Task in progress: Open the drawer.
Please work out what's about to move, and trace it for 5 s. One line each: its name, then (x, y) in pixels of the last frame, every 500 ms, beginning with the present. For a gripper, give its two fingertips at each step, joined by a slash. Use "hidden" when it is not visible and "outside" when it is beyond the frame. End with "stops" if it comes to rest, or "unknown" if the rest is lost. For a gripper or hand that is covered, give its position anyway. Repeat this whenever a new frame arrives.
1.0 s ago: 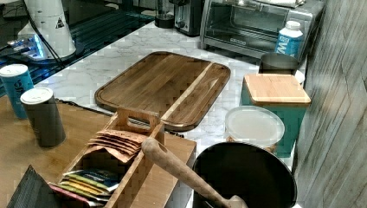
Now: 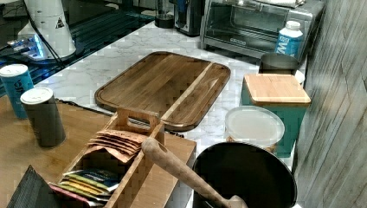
wooden drawer with black handle: (89, 162) (89, 162) (89, 162) (89, 162) (89, 162) (89, 162) (89, 162) (89, 162) (92, 159) (98, 151) (116, 128)
black robot gripper: (181, 21)/(198, 11) (160, 48)/(181, 36) (136, 78)/(161, 63) (123, 97)/(150, 81) (121, 108)/(149, 92) (120, 118)/(147, 102) (117, 124)/(145, 109) (114, 129)/(142, 115) (113, 128)/(141, 114) (117, 122)/(144, 109) (131, 103)/(158, 91)

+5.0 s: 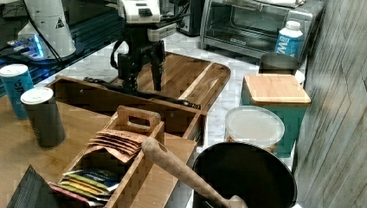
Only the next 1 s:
wooden drawer with black handle: (116, 128) (125, 117) (130, 110)
black robot gripper: (131, 103)/(158, 91) (143, 91)/(165, 80) (149, 84)/(171, 74)

